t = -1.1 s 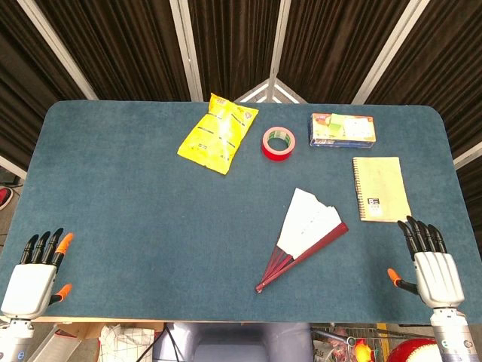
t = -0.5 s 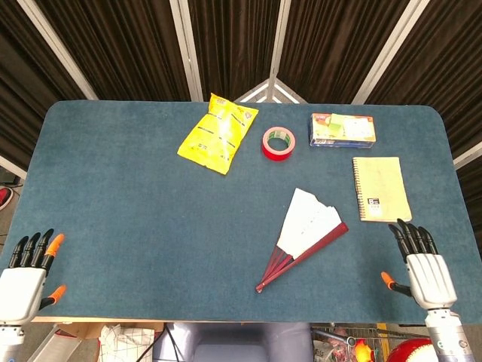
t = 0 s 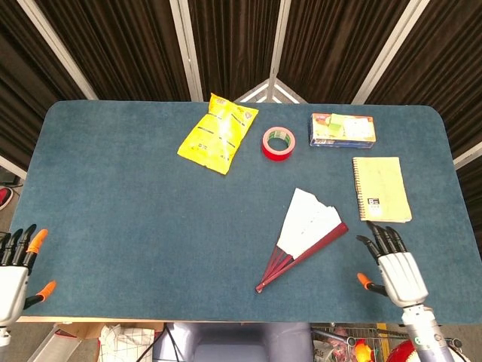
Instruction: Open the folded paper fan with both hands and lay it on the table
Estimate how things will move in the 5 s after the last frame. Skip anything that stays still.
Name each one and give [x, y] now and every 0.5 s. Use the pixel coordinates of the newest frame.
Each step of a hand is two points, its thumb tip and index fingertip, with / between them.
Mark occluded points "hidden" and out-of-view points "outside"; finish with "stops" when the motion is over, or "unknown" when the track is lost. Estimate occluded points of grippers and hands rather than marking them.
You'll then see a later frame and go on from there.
white paper fan with dark red ribs: [304, 233] [304, 233] [304, 233] [304, 233] [304, 233] [304, 231] [305, 228] [304, 224] [294, 218] [259, 210] [220, 208]
left robot hand: [54, 283]/[46, 231] [43, 279]/[29, 226] [44, 278]/[32, 225] [46, 277]/[34, 225] [47, 277]/[36, 226] [47, 278]/[37, 227] [48, 279]/[38, 227] [54, 278]/[48, 227] [70, 273]/[69, 223] [102, 258]/[104, 210] [121, 247]/[124, 197]
right robot hand: [359, 275]/[358, 237] [333, 275]/[327, 243] [321, 265]/[316, 237] [316, 263]/[313, 241] [311, 260]/[308, 244] [308, 253]/[307, 242] [308, 248]/[307, 239] [303, 242]/[303, 234] [289, 230]/[289, 223] [257, 212]/[257, 206] [220, 212]/[220, 205]

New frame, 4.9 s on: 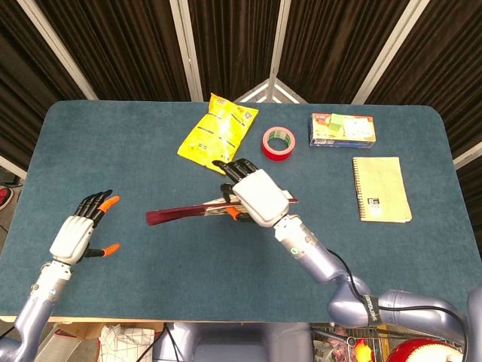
white paper fan with dark red ribs: [227, 206] [197, 218] [188, 226] [194, 225] [202, 222] [221, 196] [217, 188] [219, 189] [220, 186] [213, 194] [209, 198]
left robot hand: [118, 245]/[118, 198] [137, 246]/[143, 200] [156, 241]/[161, 208] [164, 240]/[170, 216] [174, 238]/[178, 223] [153, 220]/[154, 207] [130, 204]/[127, 195] [132, 208]/[130, 199] [134, 211]/[133, 202] [136, 214]/[136, 204] [133, 226]/[144, 192]
right robot hand: [227, 208]/[227, 201] [199, 223]/[199, 215] [192, 227]/[192, 219] [200, 226]/[199, 219] [209, 223]/[209, 216] [241, 202]/[241, 194] [267, 192]/[268, 185] [276, 194]/[277, 187] [282, 199]/[283, 192] [311, 202]/[303, 169] [341, 197]/[334, 157]

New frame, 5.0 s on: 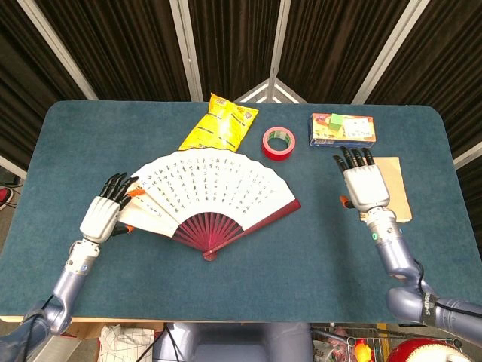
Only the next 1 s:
left robot hand: [133, 226]/[144, 192] [121, 242]/[133, 196] [81, 244]/[84, 193]
right robot hand: [341, 197]/[334, 157] [345, 198]/[338, 157] [342, 207]/[337, 164]

